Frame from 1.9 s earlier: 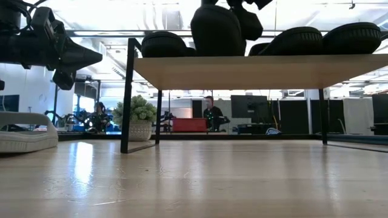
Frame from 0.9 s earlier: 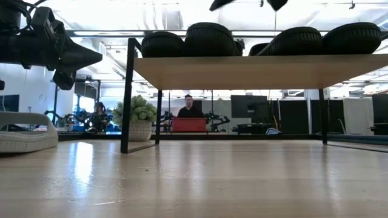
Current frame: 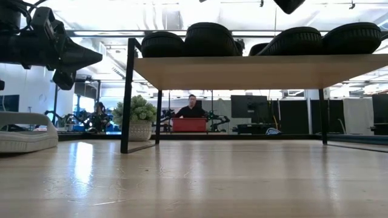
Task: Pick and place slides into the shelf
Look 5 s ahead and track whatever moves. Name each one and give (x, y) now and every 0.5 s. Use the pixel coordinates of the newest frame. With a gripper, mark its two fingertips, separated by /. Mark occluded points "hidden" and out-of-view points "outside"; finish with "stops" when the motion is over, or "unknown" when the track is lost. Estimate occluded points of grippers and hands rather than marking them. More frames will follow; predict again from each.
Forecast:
black slide sandal: (212, 41) (213, 41) (221, 44) stops
robot's right gripper: outside (188, 18)/(191, 20) (207, 30)/(210, 32) outside outside outside outside outside outside outside outside

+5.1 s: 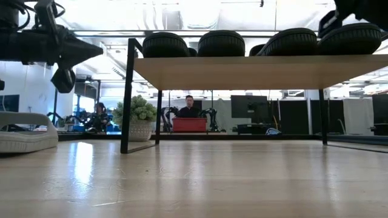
robot's left gripper: (100, 50)/(100, 50) (93, 18)/(93, 18) (100, 16)/(100, 15) (86, 20)/(86, 19) (85, 26)/(85, 25) (45, 16)/(45, 16) outside outside outside outside outside

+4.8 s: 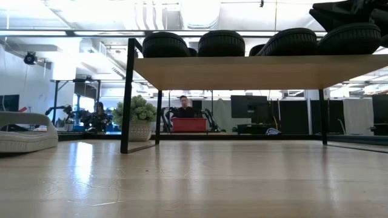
light grey slide sandal: hidden hidden hidden hidden hidden (67, 12) (139, 33) (129, 72) (118, 111) (109, 143) (111, 145)
robot's left gripper: outside outside outside outside outside outside (140, 1)/(140, 1) (155, 69)/(155, 69) (151, 101)/(151, 101) (163, 98)/(165, 105) (151, 70)/(153, 78)

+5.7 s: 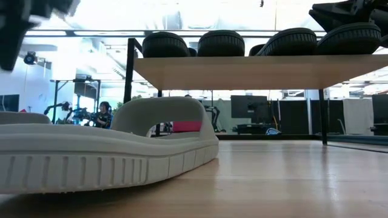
light grey slide sandal: (22, 134) (22, 134) (22, 134) (22, 130) (23, 111) (24, 91) (25, 76) hidden (271, 26) (263, 75) (238, 156)
robot's left gripper: (13, 73)/outside outside (1, 102)/outside (22, 103)/(9, 122) (27, 115)/(19, 129) (35, 120)/(35, 120) (17, 14)/(17, 14) outside outside (262, 55)/(262, 55) (254, 73)/(258, 81)

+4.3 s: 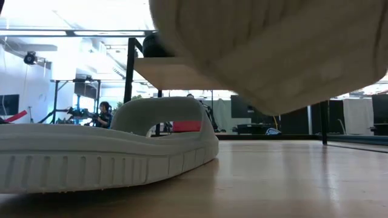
light grey slide sandal: (112, 147) (109, 146) (108, 145) (108, 145) (108, 145) (108, 145) (107, 145) (102, 145) (94, 144) (90, 144) (90, 144)
light grey slide sandal: (273, 42) (248, 123) (237, 153) (236, 151) (236, 151) (236, 151) (235, 151) (227, 149) (214, 147) (206, 146) (206, 146)
robot's left gripper: (271, 21)/(271, 21) (254, 69)/(255, 72) (245, 71)/(249, 91) outside outside outside (342, 76)/(342, 76) (282, 107)/(282, 107) (322, 22)/(322, 22) outside outside

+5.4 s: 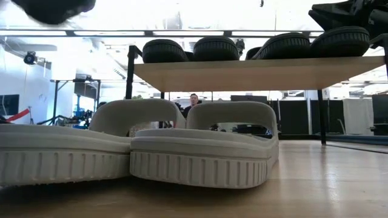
light grey slide sandal: (90, 144) hidden (195, 132) stops
robot's left gripper: outside (166, 139)/(166, 139) (168, 107)/(168, 107) outside outside (183, 38)/(183, 38) (210, 77)/(210, 77) (211, 82)/(211, 82) (191, 104)/(191, 104) (191, 121)/(191, 121) (194, 121)/(194, 121)

